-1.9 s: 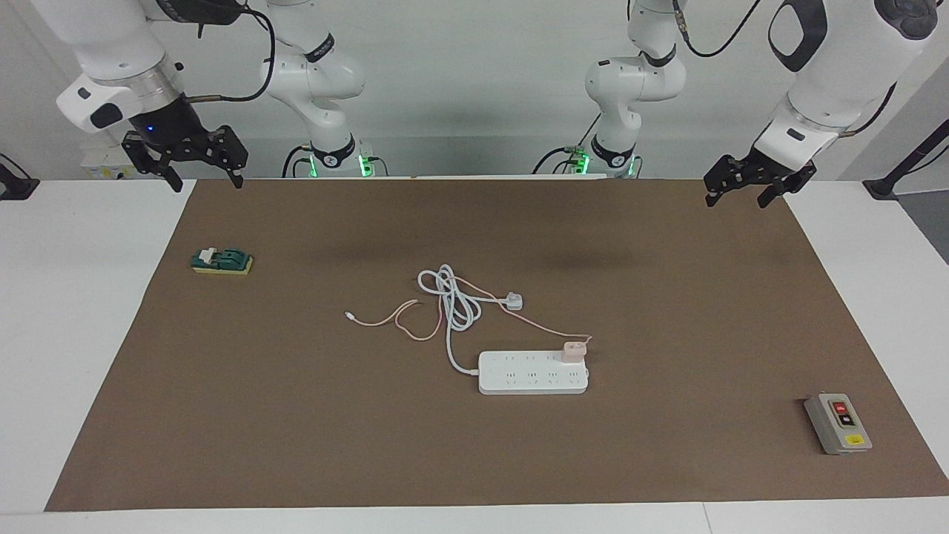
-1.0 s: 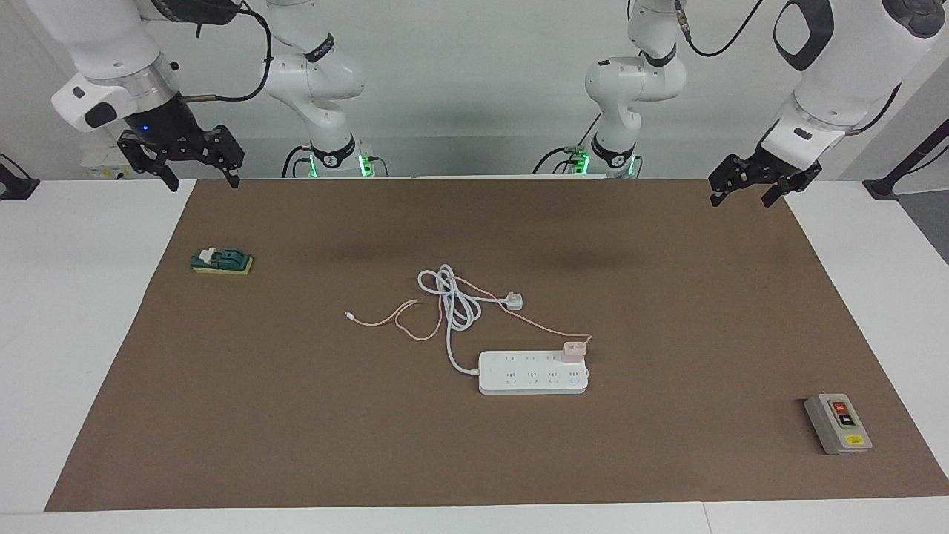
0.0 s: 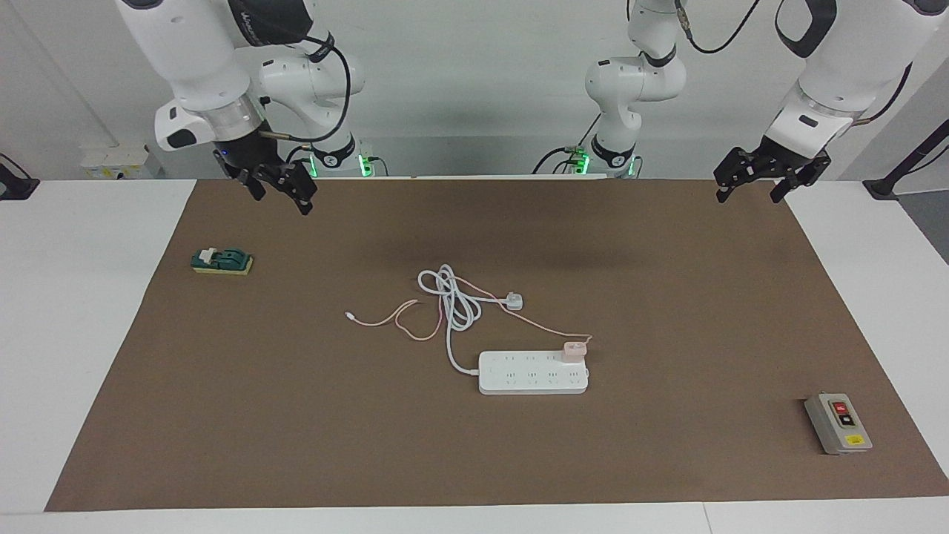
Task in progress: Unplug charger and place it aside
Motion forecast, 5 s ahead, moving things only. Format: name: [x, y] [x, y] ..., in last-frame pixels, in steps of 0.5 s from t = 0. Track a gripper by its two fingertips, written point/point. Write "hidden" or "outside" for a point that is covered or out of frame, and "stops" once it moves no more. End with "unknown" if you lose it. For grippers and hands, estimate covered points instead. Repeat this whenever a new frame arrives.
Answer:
robot's left gripper: [723, 199]/[773, 198] [720, 221]/[769, 219] [683, 279]/[703, 250] [660, 328]/[649, 286] [617, 374]/[601, 332] [595, 375]/[581, 334] [592, 378]/[579, 338] [578, 374]/[568, 335] [578, 365]/[574, 348] stops
robot's right gripper: [318, 226]/[352, 247] [422, 280]/[441, 312] [485, 321]/[492, 358] [500, 331]/[507, 370] [506, 338]/[512, 376] [504, 348]/[511, 386] [502, 354]/[508, 393] stops

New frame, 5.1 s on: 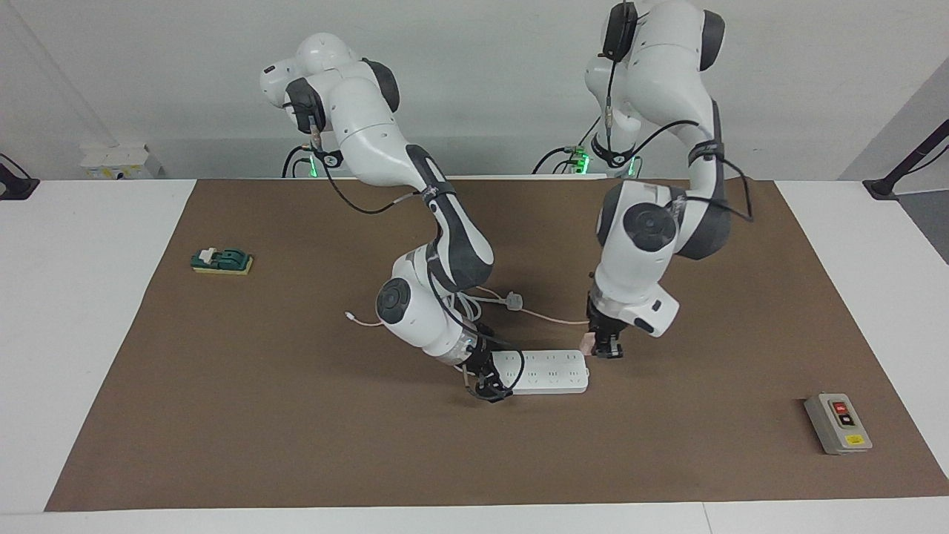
pink charger: [592, 343] [661, 309] [758, 292] [724, 298] [707, 305] stops
robot's left gripper: [599, 353]/[595, 340] [690, 311]/[687, 297] [762, 302]/[764, 289] [727, 305]/[732, 294] [717, 304]/[732, 283] [722, 282]/[752, 261] [721, 240]/[763, 231] [716, 223]/[760, 217] [712, 225]/[757, 220] [714, 219]/[759, 216] [711, 216]/[757, 213]
robot's right gripper: [502, 356]/[508, 392] [502, 356]/[508, 392] [489, 351]/[496, 390] [416, 321]/[421, 363] [290, 273]/[317, 302] [188, 253]/[238, 261] [155, 212]/[215, 210] [145, 186]/[203, 181] [166, 182]/[224, 178] stops

